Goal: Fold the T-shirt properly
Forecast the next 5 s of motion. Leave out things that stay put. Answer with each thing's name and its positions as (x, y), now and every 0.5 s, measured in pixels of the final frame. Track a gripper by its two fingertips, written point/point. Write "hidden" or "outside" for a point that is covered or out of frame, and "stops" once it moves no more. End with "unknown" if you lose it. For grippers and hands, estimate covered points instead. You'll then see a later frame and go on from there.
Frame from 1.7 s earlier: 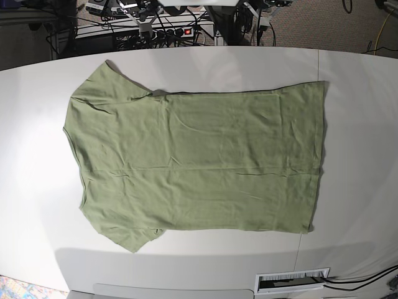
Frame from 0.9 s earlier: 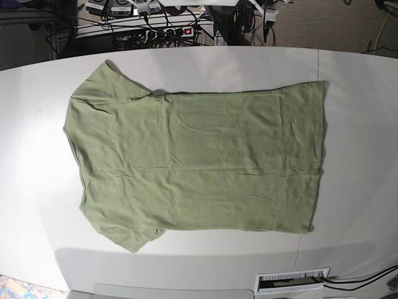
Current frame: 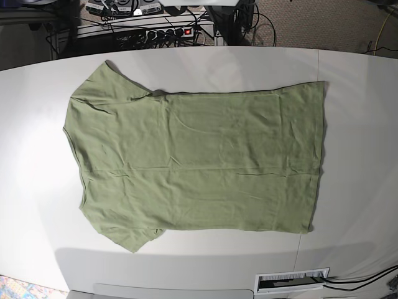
robot's left gripper: outside outside outside (301, 18)/(297, 13) (300, 54)/(296, 49) (303, 78)/(300, 73) (309, 87)/(306, 78) (292, 100)/(290, 92) (304, 95)/(303, 94) (301, 81)/(300, 80) (300, 81)/(300, 80)
robot's right gripper: outside outside (90, 8)/(90, 8) (80, 29)/(79, 29) (79, 47)/(79, 48) (74, 55)/(73, 55) (80, 50)/(76, 56) (74, 55)/(70, 60) (62, 69)/(56, 74) (74, 57)/(69, 63) (99, 51)/(95, 58)

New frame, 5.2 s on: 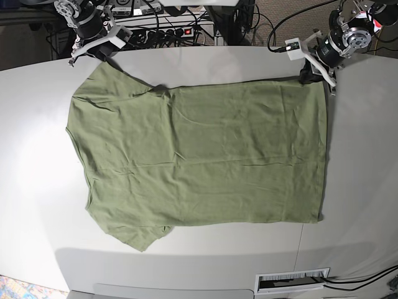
green T-shirt: (193, 154) (193, 154) (193, 154) (193, 155) (193, 155) (193, 153) (194, 145) (201, 127) (205, 132) (207, 141) (207, 145)
robot's left gripper: (300, 81)/(300, 80) (300, 81)/(300, 80) (300, 81)/(300, 80) (299, 81)/(299, 80) (299, 81)/(299, 80) (299, 81)/(298, 80) (303, 70)/(303, 69) (316, 52)/(316, 51) (327, 79)/(327, 78) (329, 123)/(328, 122) (331, 132)/(330, 131)
robot's right gripper: (101, 52)/(97, 58) (100, 51)/(94, 60) (99, 50)/(89, 63) (104, 57)/(94, 70) (104, 61)/(94, 73) (93, 71)/(92, 72) (93, 58)/(93, 58) (92, 41)/(91, 41) (86, 70)/(85, 70) (88, 97)/(88, 98) (93, 108)/(92, 108)

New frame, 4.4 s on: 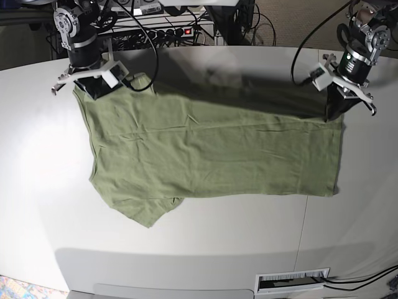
green T-shirt: (206, 140) (207, 145) (204, 145) (192, 144) (192, 144) (192, 144) (192, 145) (194, 139) (199, 130) (199, 126) (198, 124)
robot's left gripper: (328, 119)/(327, 118) (332, 131)/(331, 130) (328, 133)/(327, 132) (325, 130)/(318, 124) (315, 119)/(309, 112) (298, 120)/(298, 119) (306, 114)/(306, 113) (311, 100)/(310, 99) (311, 82)/(311, 81) (316, 79)/(316, 78) (316, 80)/(316, 79)
robot's right gripper: (89, 93)/(88, 94) (91, 107)/(90, 108) (90, 110)/(89, 110) (72, 119)/(67, 121) (64, 121)/(59, 123) (84, 117)/(84, 117) (83, 117)/(83, 118) (85, 106)/(84, 106) (84, 92)/(84, 92) (106, 88)/(98, 94) (109, 71)/(100, 80)

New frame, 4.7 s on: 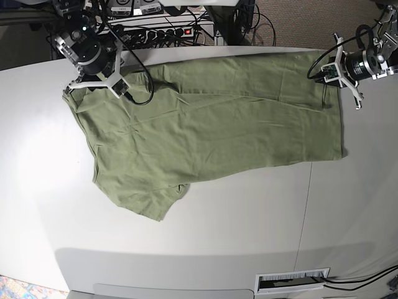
green T-shirt: (198, 124) (198, 124) (198, 124) (198, 124) (204, 130) (208, 133) (206, 132) (204, 131) (207, 132) (216, 137) (213, 133)
robot's left gripper: (316, 79)/(316, 78) (316, 80)/(316, 79) (316, 80)/(316, 79) (316, 80)/(316, 79) (315, 79)/(314, 78) (315, 79)/(315, 78) (315, 79)/(315, 78) (315, 78)/(315, 78) (322, 96)/(321, 95) (331, 100)/(331, 99) (327, 91)/(326, 90)
robot's right gripper: (109, 75)/(102, 82) (104, 70)/(94, 80) (99, 78)/(97, 81) (102, 97)/(102, 97) (100, 134)/(99, 134) (99, 146)/(89, 154) (96, 136)/(86, 143) (110, 145)/(99, 153) (98, 132)/(97, 133) (97, 125)/(96, 125) (85, 100)/(85, 101)

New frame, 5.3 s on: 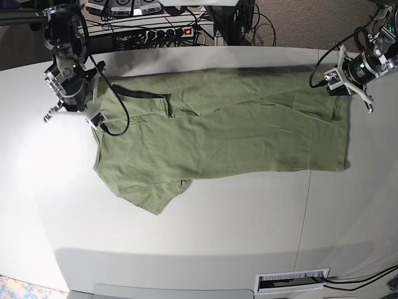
green T-shirt: (211, 128) (209, 125) (205, 120) (201, 108) stops
robot's left gripper: (328, 92)/(326, 90) (321, 86)/(320, 83) (317, 75)/(316, 72) (319, 70)/(318, 67) (320, 76)/(320, 73) (318, 108)/(317, 105) (342, 154)/(336, 147) (341, 159)/(334, 153) (336, 153)/(329, 147) (328, 150)/(327, 150) (318, 143)/(317, 143)
robot's right gripper: (75, 100)/(75, 100) (85, 107)/(85, 107) (79, 87)/(79, 87) (76, 73)/(75, 73) (73, 88)/(73, 88) (76, 93)/(76, 93) (77, 102)/(75, 103) (80, 99)/(72, 105) (80, 99)/(72, 105) (79, 116)/(70, 121) (86, 157)/(77, 160)

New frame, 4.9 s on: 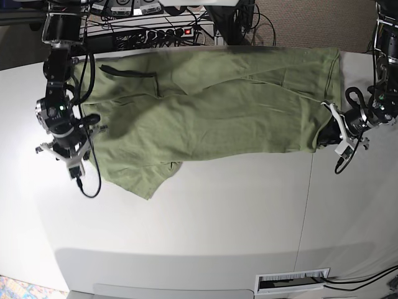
green T-shirt: (202, 108) (202, 108) (202, 108) (202, 108) (202, 108) (194, 109) (184, 105) (183, 99) (184, 96) (184, 93) (183, 91)
robot's left gripper: (318, 144)/(317, 143) (316, 143)/(316, 142) (316, 142)/(315, 141) (316, 142)/(315, 141) (317, 144)/(316, 143) (315, 139)/(314, 138) (314, 110)/(313, 109) (320, 104)/(320, 103) (322, 90)/(321, 89) (328, 83)/(328, 82) (330, 63)/(326, 54)
robot's right gripper: (83, 150)/(74, 153) (104, 176)/(92, 179) (105, 170)/(95, 171) (112, 165)/(102, 165) (107, 161)/(106, 161) (86, 175)/(84, 176) (77, 156)/(76, 157) (80, 152)/(79, 152) (82, 143)/(80, 144) (85, 145)/(84, 145) (85, 145)/(84, 145)

